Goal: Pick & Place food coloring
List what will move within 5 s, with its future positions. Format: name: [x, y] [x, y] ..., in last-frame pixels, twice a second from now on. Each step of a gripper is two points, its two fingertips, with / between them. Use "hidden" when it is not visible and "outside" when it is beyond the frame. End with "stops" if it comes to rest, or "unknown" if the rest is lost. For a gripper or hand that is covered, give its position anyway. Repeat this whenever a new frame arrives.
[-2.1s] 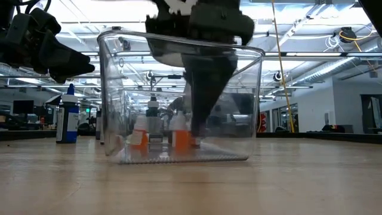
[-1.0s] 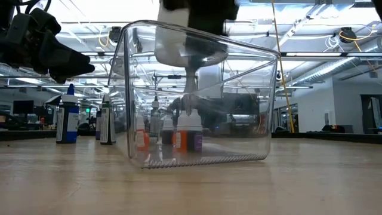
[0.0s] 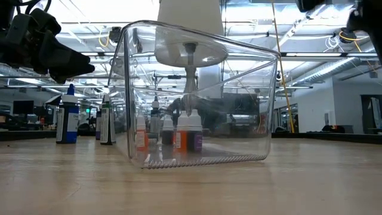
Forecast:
clear plastic bin: [195, 96] [195, 96] [195, 96] [195, 96] [195, 96] [195, 96] [195, 96] [190, 98] stops
small orange bottle: [183, 133] [183, 133] [183, 133] [183, 133] [183, 133] [183, 133] [183, 133] [175, 138] [173, 141] [175, 142] [176, 142]
small dark violet bottle: [195, 131] [195, 131] [195, 131] [195, 131] [195, 131] [195, 131] [195, 131] [207, 140] [213, 145] stops
robot's right gripper: outside outside outside outside [312, 71]/[310, 73] outside [162, 49]/[163, 51] [175, 115]/[175, 116] [170, 116]/[172, 116] [178, 83]/[181, 87] [259, 4]/[261, 14]

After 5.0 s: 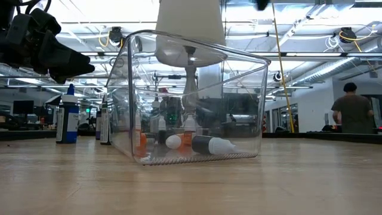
small orange bottle: [176, 142] [174, 142] [175, 142] [175, 142] [175, 142] [175, 142] [175, 142] [175, 142] [180, 140] [182, 141] [184, 141]
small dark violet bottle: [213, 145] [213, 145] [213, 145] [213, 145] [213, 145] [213, 145] [213, 145] [213, 145] [221, 145] [223, 145] [225, 145]
small blue bottle: hidden hidden hidden hidden hidden hidden [177, 2] [189, 100] [199, 126] [200, 128] [200, 130]
robot's right gripper: [259, 4]/[261, 14] outside outside outside outside [255, 27]/[255, 33] [175, 2]/[176, 6] [191, 106]/[191, 107] [199, 134]/[199, 134] [194, 131]/[195, 132] [218, 50]/[223, 61]

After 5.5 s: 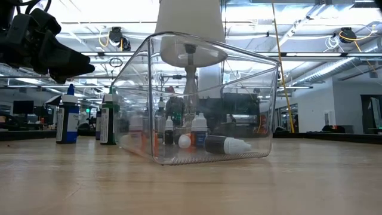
small plum bottle: hidden hidden hidden hidden hidden hidden hidden hidden hidden [205, 89] [217, 122]
robot's right gripper: outside outside outside outside outside outside outside outside outside [205, 78]/[205, 78] [223, 126]/[222, 126]

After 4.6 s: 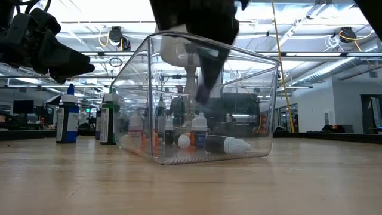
small yellow-orange bottle: [138, 131] [139, 131] [146, 132] stops
small orange bottle: [186, 141] [190, 140] [196, 140] stops
small dark violet bottle: [227, 145] [230, 145] [238, 145] stops
small blue bottle: [201, 131] [203, 131] [209, 131] stops
small plum bottle: [205, 89] [217, 123] [218, 130] stops
robot's right gripper: [211, 93]/[211, 94] [223, 133]/[222, 132] [224, 132]/[223, 132] [225, 37]/[228, 47] outside outside outside/[288, 2] outside/[292, 7] outside/[302, 5] [300, 34]/[296, 39] [300, 63]/[296, 66]

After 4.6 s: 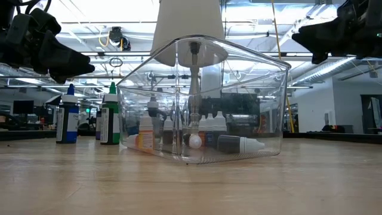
robot's left gripper: [97, 69]/[93, 62] [97, 69]/[93, 62] [99, 56]/[96, 48] [94, 37]/[99, 30] [86, 26]/[95, 22] [100, 80]/[106, 79] [100, 95]/[104, 94] [102, 94]/[110, 94] [97, 114]/[103, 116] [102, 116]/[108, 118] [105, 116]/[111, 117]
robot's right gripper: [299, 37]/[295, 41] [300, 64]/[296, 67] stops

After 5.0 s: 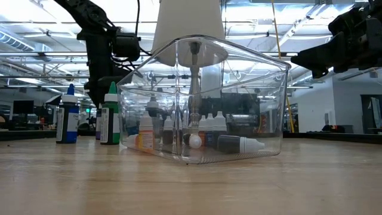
large purple bottle: [101, 119] [101, 119] [103, 101] [134, 45] [157, 48] [164, 87] [168, 105] [169, 112] stops
robot's left gripper: [105, 116]/[111, 117] [103, 116]/[107, 117] [105, 103]/[108, 103] [136, 38]/[139, 33] [160, 49]/[158, 45] [170, 83]/[168, 81] [174, 105]/[172, 106] [174, 84]/[173, 80] [149, 55]/[152, 56] [152, 84]/[155, 84] [151, 113]/[154, 115]

